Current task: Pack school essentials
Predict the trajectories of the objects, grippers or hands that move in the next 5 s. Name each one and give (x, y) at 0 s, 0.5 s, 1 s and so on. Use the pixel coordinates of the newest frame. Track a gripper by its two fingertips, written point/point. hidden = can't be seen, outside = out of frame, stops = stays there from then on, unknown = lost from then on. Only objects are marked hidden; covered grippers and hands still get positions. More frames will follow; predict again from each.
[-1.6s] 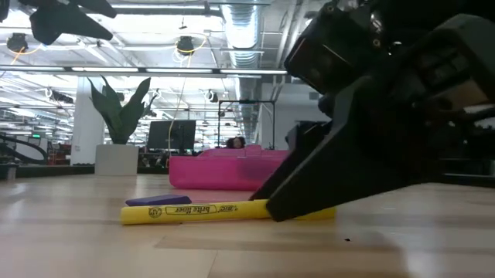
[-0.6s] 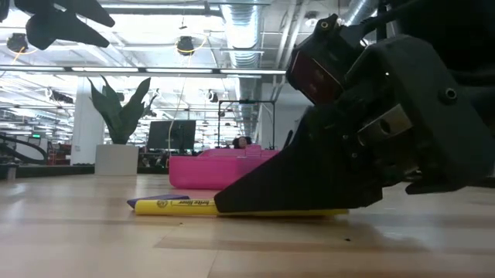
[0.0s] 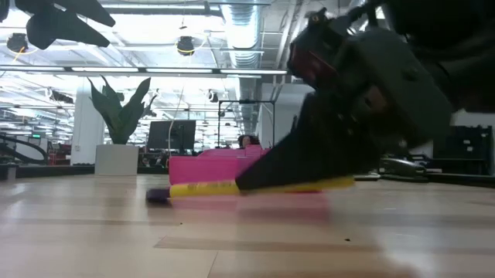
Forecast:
yellow highlighter: (261, 186) (253, 156) (245, 127) (245, 135) (248, 154) hidden hidden hidden hidden hidden hidden
robot's right gripper: (232, 182)/(234, 183) (222, 110)/(224, 112) (225, 99)/(227, 100) (230, 132)/(231, 132) (227, 161)/(229, 162) (218, 143)/(225, 149) (187, 57)/(197, 82) (203, 68)/(219, 91) (158, 91)/(184, 111) (119, 181)/(157, 185) (146, 220)/(183, 219)

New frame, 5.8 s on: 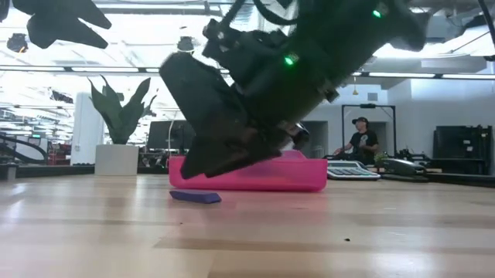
purple eraser: (195, 197) (194, 197) (195, 196) (195, 165) (199, 125) (214, 161) (227, 190) stops
pink plastic pencil box: (247, 171) (247, 171) (247, 171) (247, 171) (247, 171) (247, 171) (247, 171) (245, 170) (242, 170) (238, 169) (234, 169)
robot's right gripper: (179, 169)/(203, 169) (174, 199)/(200, 200) (193, 227)/(202, 227) (176, 172)/(181, 172) (184, 110)/(188, 111) (186, 127)/(186, 127) (216, 47)/(216, 48) (258, 176)/(266, 178) (224, 170)/(245, 175) (218, 171)/(235, 175) (217, 189)/(235, 191)

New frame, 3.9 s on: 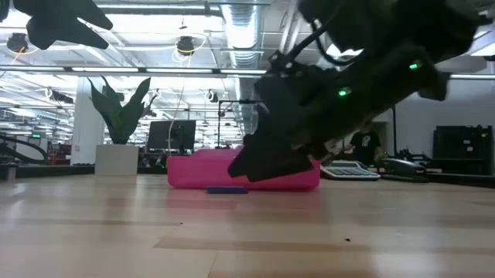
pink plastic pencil box: (243, 170) (239, 169) (235, 169) stops
robot's left gripper: (108, 44)/(111, 28) (108, 44)/(112, 28) (109, 44)/(113, 28) (108, 44)/(112, 29) (108, 45)/(111, 29) (109, 43)/(113, 28) (109, 44)/(113, 28) (108, 56)/(113, 41) stops
robot's right gripper: (226, 170)/(247, 175) (218, 171)/(236, 175) (220, 178)/(237, 181) (204, 194)/(221, 196) (219, 203)/(221, 203) (211, 145)/(211, 145) (202, 134)/(212, 141) (182, 186)/(205, 189) (206, 241)/(224, 235) (211, 227)/(218, 226) (198, 137)/(203, 139)

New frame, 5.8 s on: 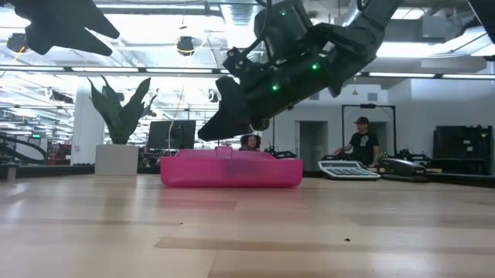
robot's left gripper: (112, 51)/(118, 37) (112, 51)/(118, 36) (112, 51)/(118, 36) (118, 11)/outside outside (152, 35)/(163, 14) (174, 126)/(191, 112) (176, 148)/(194, 135) (170, 147)/(188, 140) (176, 162)/(193, 156) (195, 143)/(211, 133)
robot's right gripper: (199, 134)/(202, 134) (200, 136)/(203, 136) (199, 140)/(207, 141) (228, 21)/(233, 32) (304, 24)/(309, 30) (281, 106)/(288, 113) (274, 130)/(279, 135) (268, 146)/(269, 146) (260, 150)/(260, 150) stops

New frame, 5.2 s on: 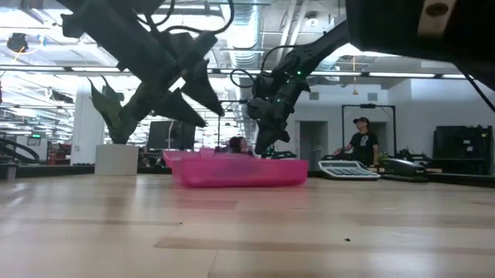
pink plastic pencil box: (237, 169) (237, 169) (237, 169) (236, 169) (235, 169) (234, 169) (230, 170) (230, 169) (228, 169) (227, 169) (225, 165)
robot's left gripper: (205, 124)/(220, 113) (200, 152)/(216, 145) (186, 161)/(199, 158) (185, 161)/(196, 161) (186, 163)/(196, 164) (187, 164)/(197, 165) (189, 163)/(199, 164) (193, 162)/(204, 161) stops
robot's right gripper: (257, 151)/(257, 151) (254, 144)/(254, 145) (256, 142)/(256, 142) (271, 152)/(271, 152) (257, 151)/(257, 151) (255, 157)/(255, 157) (248, 131)/(248, 131) (238, 136)/(238, 136) (247, 153)/(247, 153) (236, 131)/(236, 131) (244, 157)/(244, 157)

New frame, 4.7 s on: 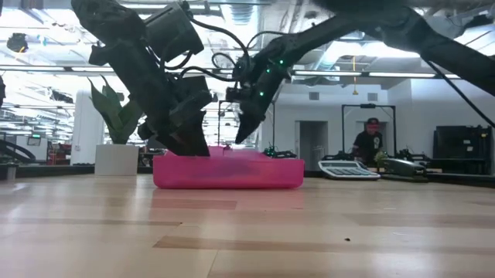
pink plastic pencil box: (227, 169) (224, 163) (220, 156) (217, 150) (215, 143) (211, 142) (204, 151) (203, 161) (202, 168) stops
robot's left gripper: (195, 160)/(207, 159) (195, 160)/(207, 159) (195, 161)/(207, 159) (199, 160)/(211, 158) (201, 120)/(214, 107) (180, 33)/(184, 14) (164, 32)/(167, 14) (125, 41)/(125, 20) (131, 18)/outside outside outside
robot's right gripper: (237, 141)/(237, 141) (242, 154)/(242, 154) (238, 143)/(238, 143) (236, 114)/(236, 114) (238, 111)/(238, 111) (224, 102)/(224, 102) (202, 110)/(202, 110) (210, 169)/(210, 169) (199, 103)/(199, 103) outside outside

